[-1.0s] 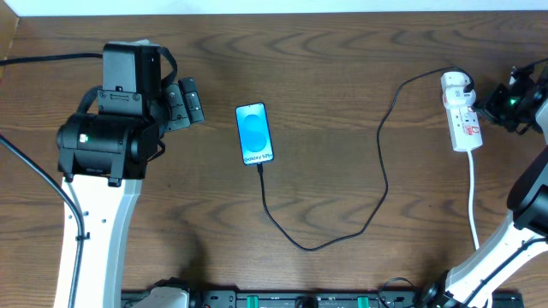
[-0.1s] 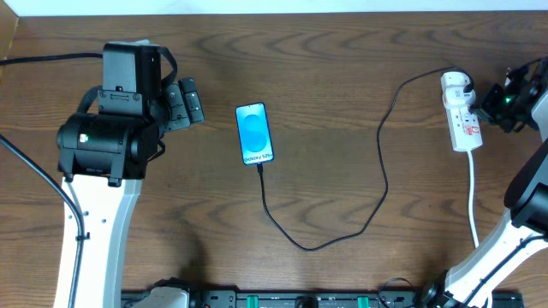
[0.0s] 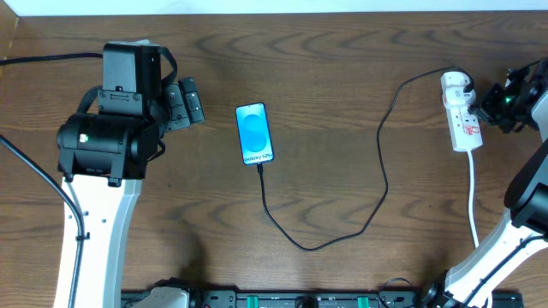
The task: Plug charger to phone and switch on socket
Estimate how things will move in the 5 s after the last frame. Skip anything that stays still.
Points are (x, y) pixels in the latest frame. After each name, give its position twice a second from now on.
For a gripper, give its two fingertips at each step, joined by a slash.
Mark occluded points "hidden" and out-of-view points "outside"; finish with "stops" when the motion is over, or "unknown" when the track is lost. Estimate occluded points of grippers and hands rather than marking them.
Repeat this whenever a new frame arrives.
robot's right gripper: (472, 109)/(472, 109) (475, 104)/(475, 104) (473, 105)/(473, 105) (472, 105)/(472, 105) (472, 106)/(472, 106) (472, 106)/(472, 106) (471, 107)/(471, 107) (471, 108)/(471, 108) (507, 64)/(507, 64) (373, 112)/(416, 89) (376, 113)/(419, 84)

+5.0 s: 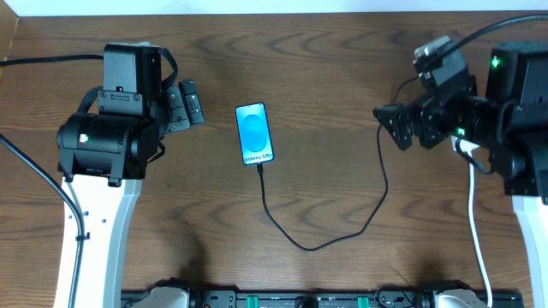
robot's left gripper: (129, 93)/(188, 85) (130, 93)/(188, 85) (130, 93)/(188, 85) (130, 93)/(188, 85) (130, 93)/(188, 85) (130, 97)/(188, 89) (131, 133)/(184, 123) (127, 168)/(175, 159) (131, 180)/(180, 175) stops
robot's right gripper: (376, 113)/(419, 84) (392, 150)/(442, 124) (389, 177)/(438, 159) (398, 175)/(445, 168) stops

